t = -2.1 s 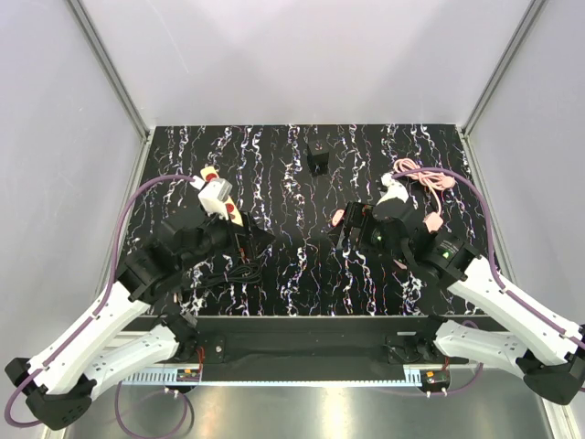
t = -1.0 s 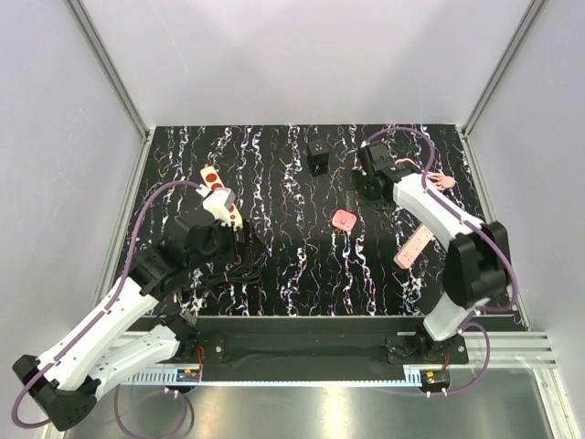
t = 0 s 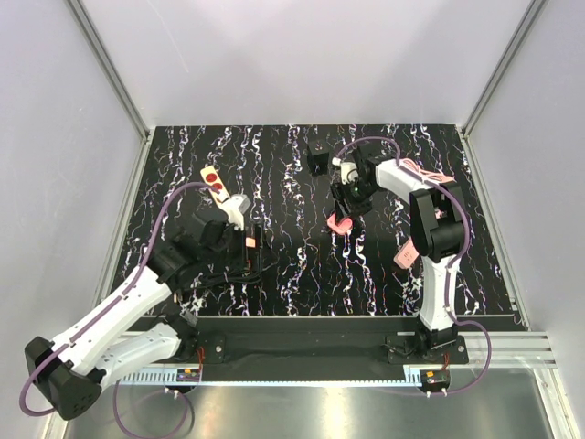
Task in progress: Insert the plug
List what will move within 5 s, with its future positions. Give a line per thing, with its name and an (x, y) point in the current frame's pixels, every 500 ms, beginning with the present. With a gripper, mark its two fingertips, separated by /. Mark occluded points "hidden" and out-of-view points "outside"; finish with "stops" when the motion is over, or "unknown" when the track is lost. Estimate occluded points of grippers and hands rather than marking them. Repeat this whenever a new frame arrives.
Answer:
pink flat plug adapter: (340, 224) (336, 228) (336, 228) (337, 227) (339, 227) (339, 226) (337, 225) (317, 221) (322, 239) (327, 245) (328, 247)
left gripper: (277, 261)/(259, 275) (297, 238)/(279, 254) (333, 218)/(312, 235) (345, 223)/(321, 237) (351, 224)/(325, 235) (353, 226)/(327, 237) (349, 224)/(328, 233) (322, 215)/(310, 231) (323, 231)/(316, 248) (326, 237)/(321, 255) (327, 239)/(322, 257)
right gripper: (337, 221)/(355, 219) (349, 213)/(366, 216) (379, 188)/(394, 202) (392, 183)/(406, 201) (397, 176)/(410, 198) (399, 175)/(411, 198) (396, 178)/(409, 201) (371, 205)/(393, 224) (348, 219)/(364, 231) (334, 226)/(346, 243) (329, 233)/(338, 248)

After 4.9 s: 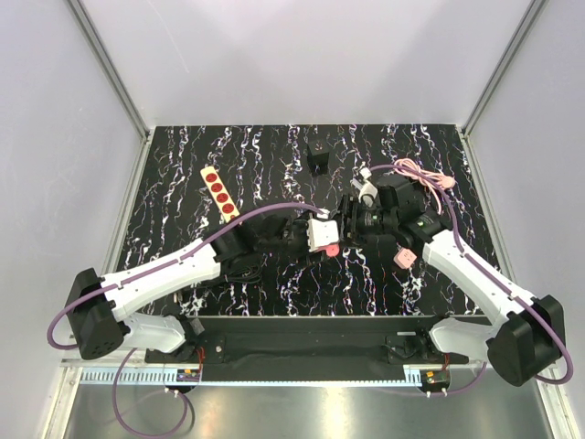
pink flat plug adapter: (328, 247) (328, 247) (328, 247) (348, 242) (382, 234) (416, 225) (424, 234) (414, 246) (412, 251) stops
left gripper: (327, 239)/(322, 257) (327, 239)/(321, 257) (326, 239)/(321, 258) (317, 240)/(310, 261) (302, 243)/(294, 265) (287, 247)/(278, 269) (278, 248)/(271, 273) stops
right gripper: (329, 232)/(338, 248) (328, 235)/(336, 249) (327, 238)/(334, 250) (346, 235)/(354, 246) (380, 227)/(388, 237) (414, 220)/(423, 229) (421, 230)/(431, 237) (412, 241)/(421, 248) (409, 244)/(420, 252) stops

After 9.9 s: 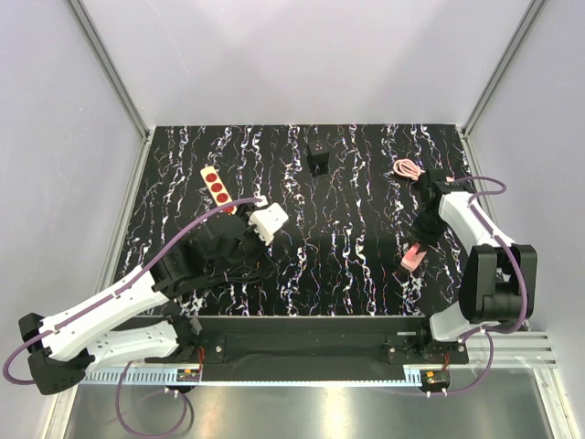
left gripper: (282, 250)/(269, 273) (282, 250)/(269, 273) (282, 250)/(269, 273) (282, 250)/(269, 273) (280, 241)/(267, 266) (269, 231)/(249, 244) (264, 229)/(234, 231) (275, 224)/(242, 242) (273, 229)/(244, 248) (266, 236)/(246, 252) (262, 238)/(247, 248)
right gripper: (409, 243)/(421, 252) (409, 245)/(421, 252) (408, 246)/(420, 254) (405, 246)/(424, 255) (400, 217)/(429, 239) (385, 207)/(411, 226) (370, 206)/(393, 222) (365, 208)/(390, 224) (363, 211)/(389, 226) stops

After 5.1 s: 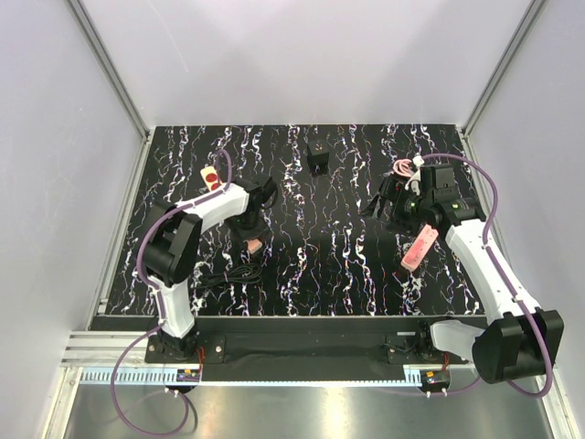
peach cube charger: (253, 244) (294, 216) (306, 237) (314, 249) (319, 256) (322, 256) (328, 251) (366, 227) (398, 221) (431, 214) (432, 222)
left gripper: (261, 239)/(247, 247) (295, 210)/(289, 229) (308, 229)/(298, 247) (316, 242)/(306, 260) (321, 248)/(311, 265) (323, 248)/(314, 265) (321, 246)/(312, 266) (313, 242)/(302, 272) (300, 241)/(285, 267) (287, 241)/(268, 262) (284, 241)/(265, 262)
right gripper: (360, 214)/(387, 229) (342, 215)/(365, 228) (330, 225)/(352, 234) (323, 233)/(345, 241) (319, 244)/(338, 249) (321, 249)/(333, 255) (327, 246)/(337, 252) (360, 221)/(372, 230) (392, 215)/(406, 222) (424, 208)/(439, 215) (426, 215)/(441, 223)

